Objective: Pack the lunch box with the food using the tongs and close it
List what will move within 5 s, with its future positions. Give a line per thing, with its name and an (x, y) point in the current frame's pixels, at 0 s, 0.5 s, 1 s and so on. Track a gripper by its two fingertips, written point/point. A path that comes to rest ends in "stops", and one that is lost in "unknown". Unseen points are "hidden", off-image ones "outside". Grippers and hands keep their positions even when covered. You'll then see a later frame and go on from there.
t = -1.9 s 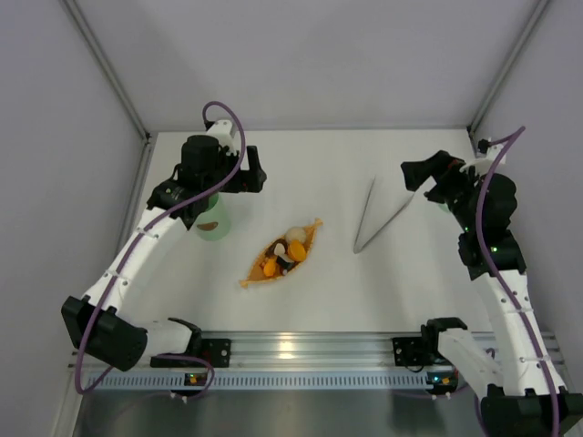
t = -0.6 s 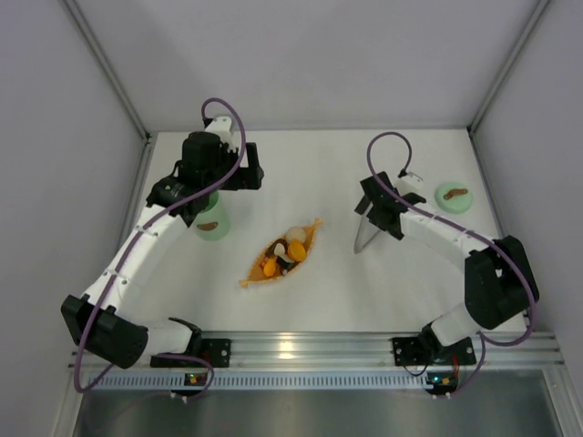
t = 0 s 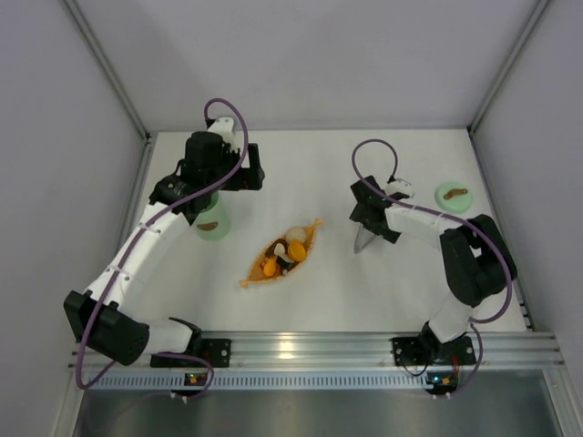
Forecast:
metal tongs: (377, 216) (377, 217) (377, 217) (376, 220) (381, 215) (372, 213) (346, 243) (327, 270) (320, 272) (314, 273) (307, 272)
robot's left gripper: (231, 173)/(263, 174) (231, 175)/(263, 176) (231, 176)/(263, 177) (229, 179)/(262, 180) (204, 205)/(239, 205) (186, 217)/(222, 216) stops
robot's right gripper: (362, 220)/(389, 235) (360, 223)/(386, 237) (358, 221)/(383, 234) (367, 227)/(377, 232) (370, 213)/(383, 218) (365, 221)/(380, 222) (343, 253)/(355, 250) (325, 279)/(337, 274) (320, 279)/(333, 274) (314, 278)/(326, 273) (308, 281)/(320, 276)

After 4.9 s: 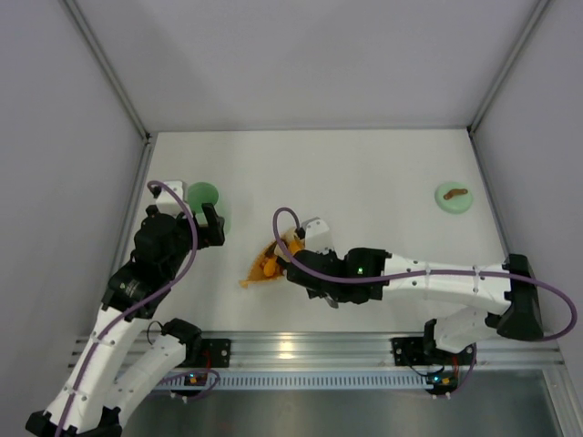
metal tongs: (309, 274) (297, 262) (286, 249) (270, 233) (231, 226) (217, 217) (219, 218) (249, 213) (281, 225) (311, 255) (311, 259)
round orange food piece: (295, 249) (282, 234) (269, 220) (250, 203) (207, 198) (195, 192) (193, 194) hidden hidden hidden hidden
robot's left gripper: (187, 220)/(222, 219) (187, 220)/(222, 218) (172, 222)/(209, 216) (139, 234)/(174, 216) (131, 237)/(166, 216) (131, 238)/(166, 217) (132, 237)/(167, 217) stops
robot's right gripper: (310, 280)/(321, 275) (307, 281)/(318, 277) (310, 280)/(316, 278) (271, 244)/(278, 241) (229, 237)/(235, 233) (217, 226)/(223, 223) (215, 228)/(225, 224) (222, 223)/(235, 217) (300, 239)/(313, 235) (311, 259)/(325, 255) (310, 268)/(326, 263)

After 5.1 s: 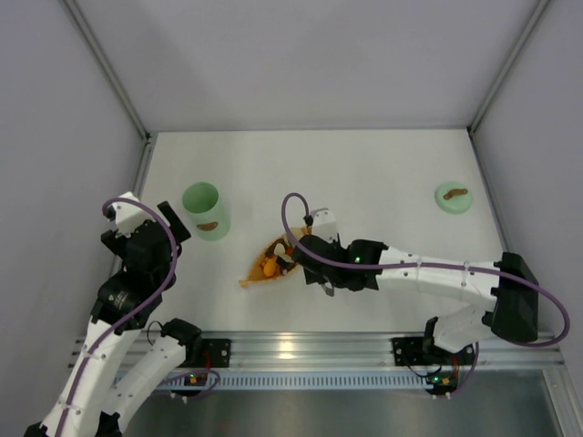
metal tongs: (311, 260) (310, 260) (309, 260) (305, 254) (298, 240) (244, 212) (221, 223) (221, 221) (222, 216) (277, 229) (299, 264)
round beige bun: (295, 236) (295, 236) (295, 236) (289, 228) (276, 211) (217, 183) (195, 201) (196, 201) hidden hidden hidden
robot's right gripper: (309, 268)/(324, 264) (307, 269)/(323, 265) (306, 270)/(322, 266) (308, 269)/(318, 266) (306, 256)/(315, 254) (243, 214)/(252, 211) (223, 232)/(232, 229) (219, 232)/(234, 225) (220, 226)/(235, 220) (281, 238)/(296, 233) (304, 278)/(318, 272)

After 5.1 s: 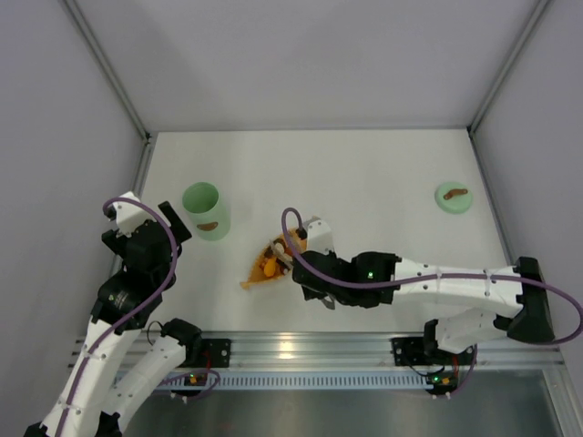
metal tongs: (305, 273) (300, 284) (301, 285) (293, 265) (280, 230) (233, 214) (218, 213) (227, 208) (272, 228) (313, 258) (307, 263)
black and white sushi piece: (286, 261) (285, 260) (286, 259) (276, 236) (258, 199) (209, 187) (194, 191) hidden hidden hidden hidden
robot's right gripper: (302, 281)/(316, 275) (299, 293)/(313, 286) (304, 292)/(313, 288) (308, 283)/(316, 279) (279, 239)/(288, 235) (226, 221)/(234, 218) (219, 223)/(229, 218) (220, 218)/(232, 213) (286, 226)/(298, 222) (310, 266)/(324, 262) (302, 273)/(317, 269)

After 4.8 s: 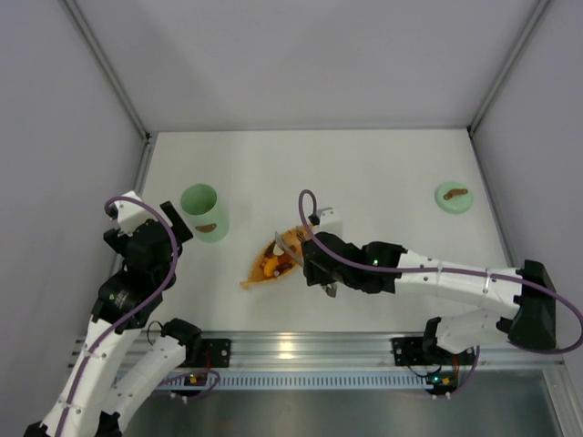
metal tongs: (310, 261) (301, 266) (299, 268) (299, 269) (290, 253) (264, 238) (232, 225) (230, 214) (281, 232) (314, 265) (309, 283)
small white dumpling: (279, 249) (279, 249) (280, 248) (280, 248) (269, 228) (241, 214) (209, 202) hidden hidden hidden hidden
robot's right gripper: (305, 270)/(320, 266) (298, 276)/(313, 272) (296, 277)/(307, 274) (298, 276)/(306, 273) (295, 265)/(302, 263) (235, 214)/(244, 211) (219, 229)/(229, 225) (219, 226)/(232, 220) (287, 226)/(301, 221) (315, 278)/(327, 273) (306, 295)/(317, 289)

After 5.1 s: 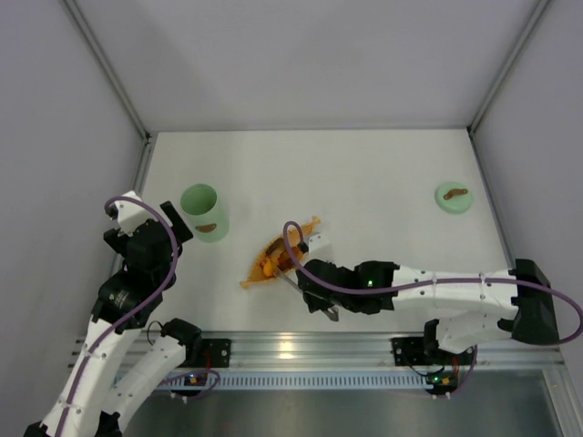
metal tongs: (306, 287) (303, 288) (302, 289) (300, 290) (300, 283) (295, 270) (267, 236) (232, 212) (223, 218) (237, 217) (296, 254)
small dark red sausage piece: (283, 267) (282, 267) (281, 267) (280, 266) (279, 258) (273, 242) (244, 206) (209, 186) (198, 200) (198, 212) (198, 212)
robot's right gripper: (305, 297)/(317, 291) (303, 298)/(314, 292) (300, 300)/(312, 294) (300, 299)/(308, 295) (297, 290)/(304, 288) (297, 281)/(303, 278) (266, 238)/(273, 235) (229, 222)/(236, 219) (221, 229)/(231, 224) (240, 226)/(251, 221) (305, 266)/(317, 262)

